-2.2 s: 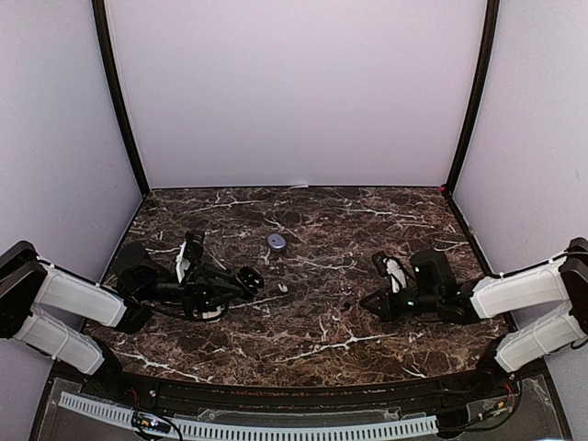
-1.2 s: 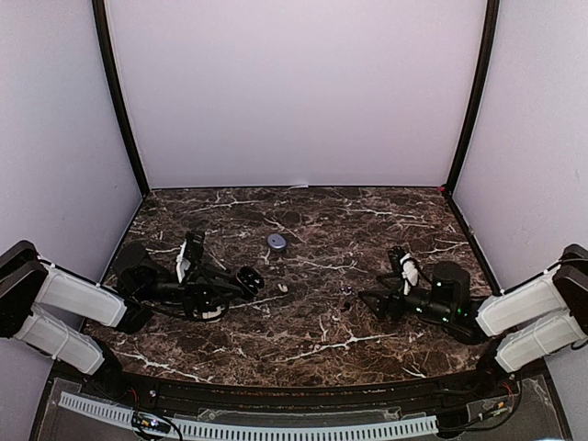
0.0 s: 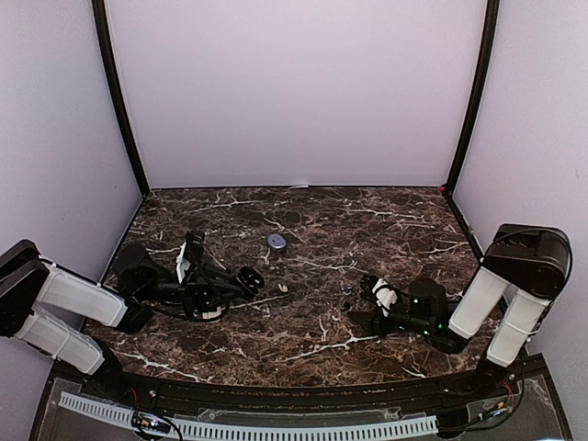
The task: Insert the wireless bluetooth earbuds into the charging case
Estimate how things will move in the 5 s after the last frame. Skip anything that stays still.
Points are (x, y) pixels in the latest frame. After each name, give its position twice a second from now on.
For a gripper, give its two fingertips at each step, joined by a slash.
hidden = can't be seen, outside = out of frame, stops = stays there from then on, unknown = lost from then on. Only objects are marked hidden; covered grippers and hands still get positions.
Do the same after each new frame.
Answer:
robot's right gripper: (348, 314)/(360, 295) (348, 319)/(356, 299) (341, 325)/(348, 303) (343, 331)/(348, 312) (345, 331)/(352, 313) (347, 326)/(356, 309) (346, 324)/(354, 308) (343, 319)/(349, 308) (342, 317)/(347, 308) stops

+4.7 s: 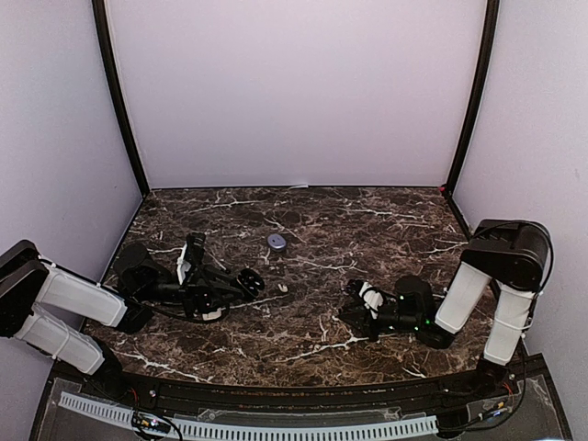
black charging case: (251, 280) (251, 280) (251, 281) (252, 281) (252, 281) (252, 281) (253, 282) (255, 285) (257, 288) (261, 292) (268, 295)
robot's left gripper: (243, 285)/(241, 292) (243, 285)/(241, 292) (243, 285)/(241, 292) (244, 284)/(242, 291) (244, 285)/(242, 291) (244, 285)/(242, 292) (244, 286)/(243, 293) (246, 290)/(244, 296) (248, 293)/(247, 300) (253, 294)/(251, 301) (259, 300)/(257, 307)

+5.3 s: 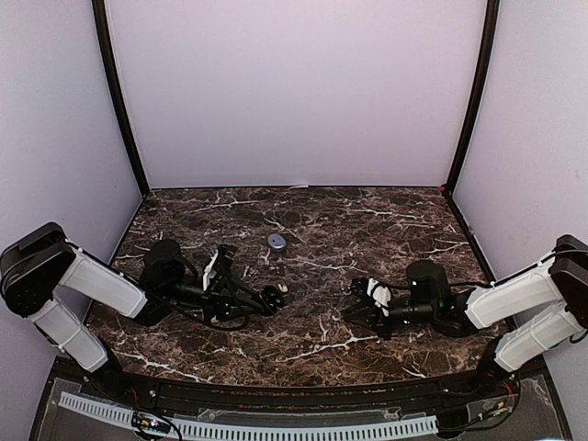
black charging case: (272, 298) (274, 301) (277, 306) (280, 309) (279, 311) (277, 314) (275, 313) stops
black earbud: (345, 315) (345, 317) (338, 320) (332, 327) (335, 336) stops
robot's left gripper: (263, 301)/(261, 308) (265, 302)/(263, 309) (268, 308)/(265, 316) (272, 311)/(269, 318) (271, 313)/(268, 321) (268, 315)/(265, 323) stops
robot's right gripper: (345, 318)/(346, 314) (346, 320)/(347, 315) (338, 323)/(338, 318) (330, 329)/(330, 324) (335, 340)/(336, 336) (332, 339)/(333, 334) (333, 340)/(335, 331) (334, 350)/(342, 323) (335, 348)/(342, 328) (337, 339)/(344, 323) (340, 337)/(346, 323)

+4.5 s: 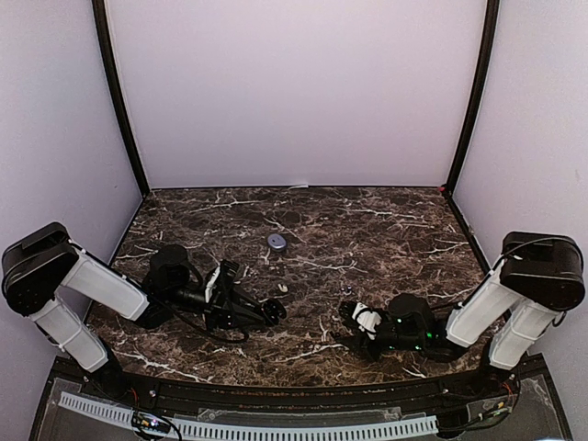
black charging case: (273, 311) (273, 311) (273, 311) (273, 311) (273, 311) (273, 311) (274, 310) (279, 310) (285, 310) (288, 310) (290, 312)
black earbud: (335, 335) (335, 335) (335, 335) (336, 335) (336, 334) (339, 334) (343, 332) (338, 324) (324, 319) (308, 316) (301, 318)
robot's left gripper: (265, 311)/(263, 320) (265, 311)/(263, 319) (265, 311)/(263, 319) (266, 311)/(263, 319) (265, 311)/(263, 320) (266, 311)/(263, 319) (266, 310)/(263, 319) (270, 308)/(267, 317) (277, 311)/(274, 319) (279, 311)/(277, 319) (282, 311)/(280, 320)
robot's right gripper: (337, 339)/(344, 324) (340, 337)/(346, 323) (336, 339)/(342, 326) (334, 337)/(337, 328) (335, 336)/(339, 327) (337, 335)/(340, 329) (343, 334)/(344, 330) (341, 328)/(343, 323) (331, 319)/(332, 314) (317, 321)/(318, 316) (307, 321)/(307, 316)

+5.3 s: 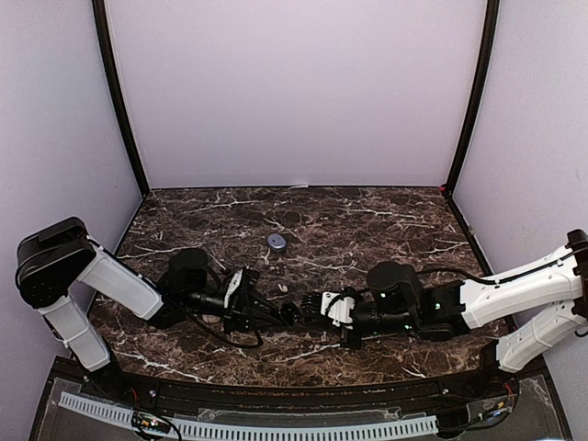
black charging case: (289, 313) (288, 310) (286, 302) (288, 302) (293, 296) (299, 285) (299, 285) (302, 285) (306, 283) stops
black earbud: (300, 320) (303, 322) (307, 333) (308, 325) (306, 300) (313, 276) (322, 276) (317, 283) (313, 283) stops
robot's left gripper: (281, 313)/(279, 322) (279, 309)/(278, 318) (278, 303)/(277, 313) (280, 303)/(279, 313) (284, 295)/(284, 306) (292, 282)/(293, 293) (291, 282)/(293, 292) (293, 284)/(295, 294) (298, 282)/(300, 292) stops
robot's right gripper: (306, 325)/(307, 320) (309, 327)/(309, 323) (309, 336)/(310, 332) (312, 324)/(313, 322) (309, 301)/(311, 301) (321, 273)/(322, 275) (327, 278)/(329, 280) (323, 283)/(326, 286) (319, 281)/(321, 284) stops

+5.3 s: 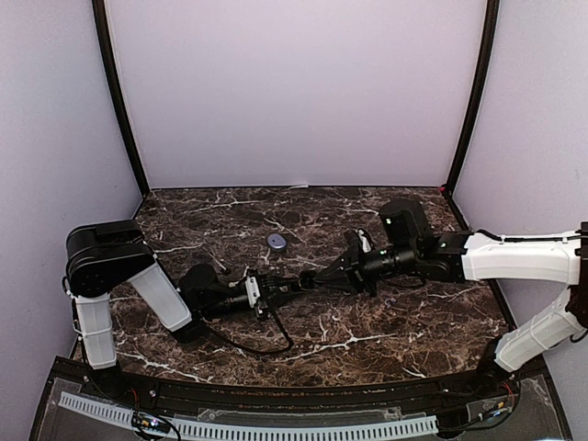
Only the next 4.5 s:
black charging case: (308, 280) (308, 280) (308, 280) (308, 281) (308, 285) (309, 291) (311, 292) (312, 290) (313, 287) (310, 296)
robot's left gripper: (299, 281)/(302, 290) (299, 281)/(302, 291) (300, 282)/(302, 291) (300, 283)/(303, 293) (301, 288)/(303, 297) (303, 293)/(304, 303) (306, 295)/(306, 305) (307, 291)/(308, 301) (307, 289)/(308, 298) (305, 299)/(304, 308)
robot's right gripper: (317, 280)/(319, 283) (312, 278)/(314, 281) (312, 282)/(315, 285) (310, 286)/(313, 289) (310, 287)/(312, 290) (311, 291)/(313, 293) (312, 288)/(314, 290) (311, 283)/(315, 288) (310, 280)/(319, 287) (325, 273)/(334, 275)

